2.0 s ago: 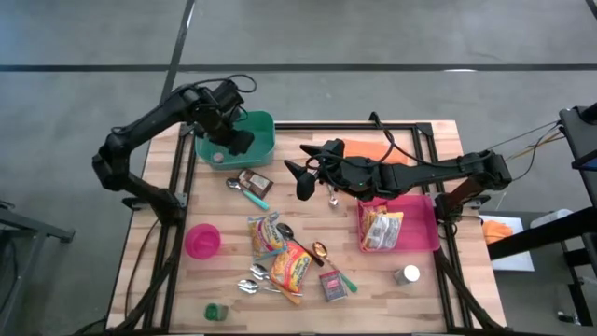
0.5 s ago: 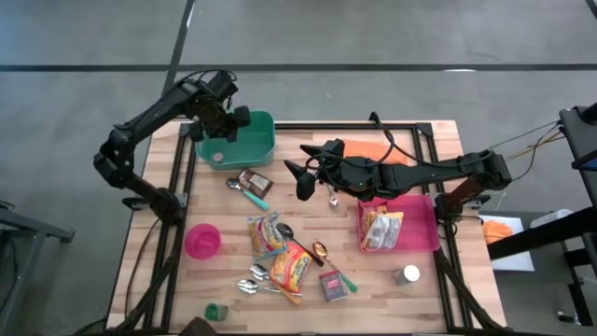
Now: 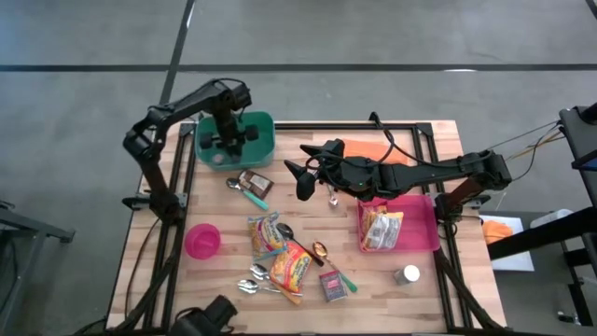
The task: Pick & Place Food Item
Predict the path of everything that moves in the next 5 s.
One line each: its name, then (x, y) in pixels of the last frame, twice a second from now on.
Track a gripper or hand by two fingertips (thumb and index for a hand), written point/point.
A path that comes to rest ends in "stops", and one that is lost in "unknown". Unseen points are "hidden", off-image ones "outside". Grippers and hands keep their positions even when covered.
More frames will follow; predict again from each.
small dark spice tin: (234, 155) (232, 158) (226, 163) (224, 166) (224, 166) (225, 165) (226, 164) (226, 164) (226, 164) hidden hidden
small gray-lidded jar: (218, 159) (217, 161) (213, 165) (211, 169) (211, 170) (211, 170) (211, 170) (211, 170) (211, 170) hidden hidden
robot's left gripper: (232, 157)/(239, 156) (229, 155)/(236, 154) (222, 165)/(229, 164) (221, 169)/(228, 168) (221, 169)/(228, 168) (222, 170)/(231, 168) (219, 170)/(235, 167) (217, 163)/(233, 158) (232, 147)/(244, 148) (251, 182)/(252, 197) (251, 192)/(249, 209)

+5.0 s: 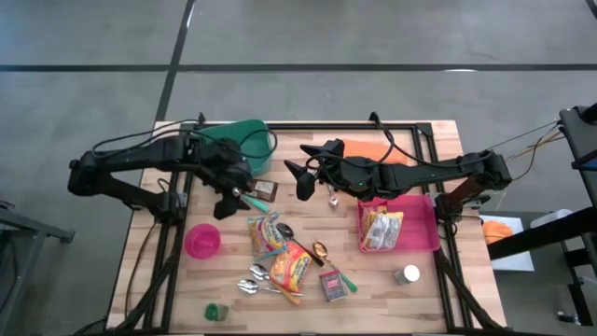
blue noodle packet: (267, 236) (267, 236) (267, 236) (267, 236) (267, 236) (266, 236) (265, 237) (264, 238) (266, 231) (278, 201) (287, 181)
human hand: outside outside outside outside outside (82, 78)/(91, 81) (34, 43)/(41, 47) outside outside outside outside
robot's left gripper: (251, 192)/(249, 209) (252, 196)/(253, 211) (254, 206)/(255, 221) (261, 212)/(264, 228) (269, 210)/(276, 225) (270, 207)/(278, 221) (266, 217)/(271, 228) (268, 224)/(268, 224) (271, 221)/(271, 221) (283, 199)/(283, 199) (291, 156)/(291, 156)
robot's right gripper: (285, 161)/(300, 147) (284, 162)/(298, 152) (279, 188)/(286, 172) (306, 193)/(314, 177) (329, 191)/(341, 176) (331, 194)/(342, 177) (331, 194)/(343, 177) (331, 194)/(343, 177) (330, 195)/(341, 178) (321, 198)/(333, 181) (312, 190)/(326, 173)

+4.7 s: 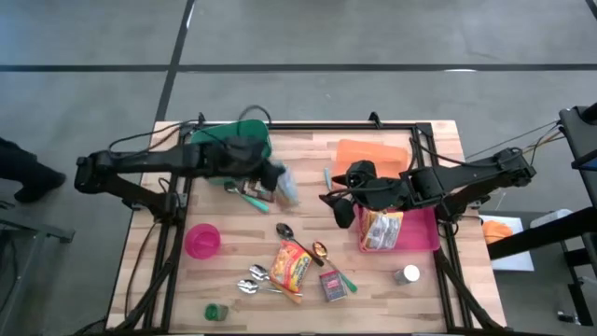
blue noodle packet: (285, 184) (289, 178) (293, 173) (295, 170) (296, 169) (296, 169) (296, 170) (325, 177) (355, 184) (384, 191) (393, 205)
robot's left gripper: (285, 170)/(285, 170) (293, 154)/(293, 154) (295, 155)/(295, 155) (297, 155)/(297, 155) (298, 153)/(298, 153) (298, 154)/(298, 154) (297, 156)/(299, 156) (294, 153)/(300, 156) (284, 145)/(289, 149) (273, 148)/(280, 153) (272, 149)/(280, 155)
robot's right gripper: (319, 197)/(331, 181) (305, 190)/(319, 171) (297, 193)/(311, 173) (301, 187)/(308, 177) (303, 185)/(306, 179) (305, 183)/(305, 183) (305, 184)/(305, 184) (308, 183)/(308, 183) (345, 177)/(346, 177) (383, 203)/(383, 203) (391, 211)/(391, 211)

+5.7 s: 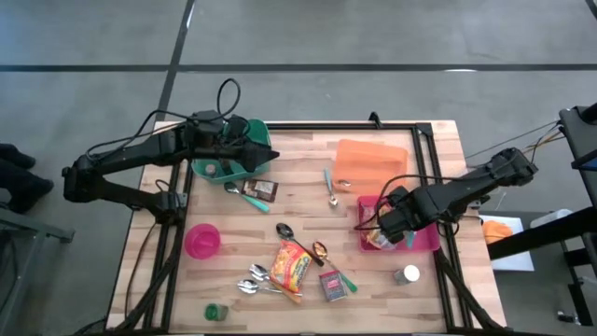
robot's left gripper: (271, 148)/(279, 155) (271, 148)/(279, 155) (271, 149)/(279, 155) (270, 150)/(279, 156) (270, 151)/(278, 158) (257, 163)/(267, 171) (240, 166)/(250, 176) (234, 173)/(243, 184) stops
robot's right gripper: (409, 219)/(409, 219) (395, 227)/(395, 227) (396, 233)/(396, 233) (390, 240)/(399, 233) (376, 236)/(385, 228) (344, 230)/(352, 220) (333, 254)/(340, 243) (327, 266)/(331, 255) (328, 265)/(331, 256) (330, 258)/(330, 258) (331, 254)/(332, 254)

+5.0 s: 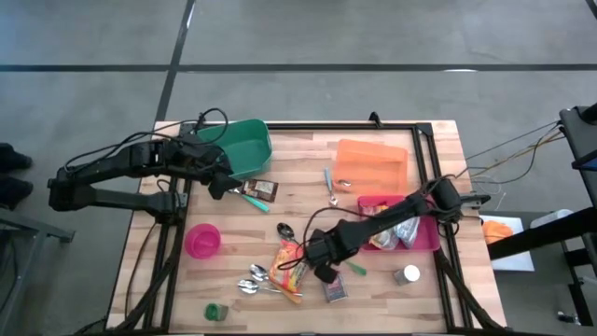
green-handled copper spoon: (340, 258) (347, 215) (354, 173) (366, 160) (371, 170) (371, 179) (364, 186) stops
human hand: outside outside outside outside outside outside outside outside (3, 126)/(9, 121) (51, 197)/(63, 194) outside
robot's left gripper: (233, 174)/(242, 184) (233, 174)/(242, 184) (233, 173)/(242, 184) (233, 173)/(241, 185) (235, 177)/(244, 188) (253, 180)/(255, 196) (253, 181)/(255, 197) (253, 182)/(254, 198) (252, 184)/(253, 200) (249, 187)/(252, 202) (248, 190)/(252, 203)
robot's right gripper: (331, 254)/(332, 254) (336, 215)/(336, 214) (346, 164)/(346, 164) (357, 156)/(357, 156) (364, 168)/(364, 168) (365, 177)/(365, 176) (365, 185)/(365, 185) (363, 192)/(363, 192) (358, 189)/(358, 189) (354, 193)/(357, 186) (354, 193)/(360, 184)

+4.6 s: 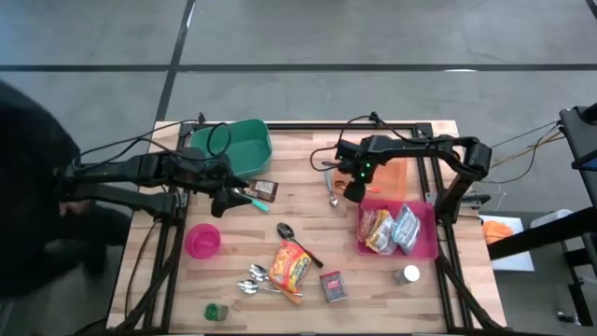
black spoon: (298, 244) (298, 244) (298, 244) (298, 244) (298, 244) (298, 244) (304, 238) (310, 231) (328, 200) (343, 192) (359, 184)
robot's left gripper: (249, 187)/(251, 202) (246, 192)/(251, 205) (247, 203)/(251, 219) (245, 206)/(251, 221) (233, 215)/(237, 232) stops
robot's right gripper: (354, 193)/(358, 185) (352, 195)/(358, 186) (331, 206)/(339, 199) (303, 236)/(310, 227) (298, 253)/(304, 242) (296, 246)/(302, 236) (300, 236)/(300, 236) (303, 232)/(303, 232) (327, 185)/(327, 185) (358, 167)/(358, 167) (358, 179)/(358, 179)

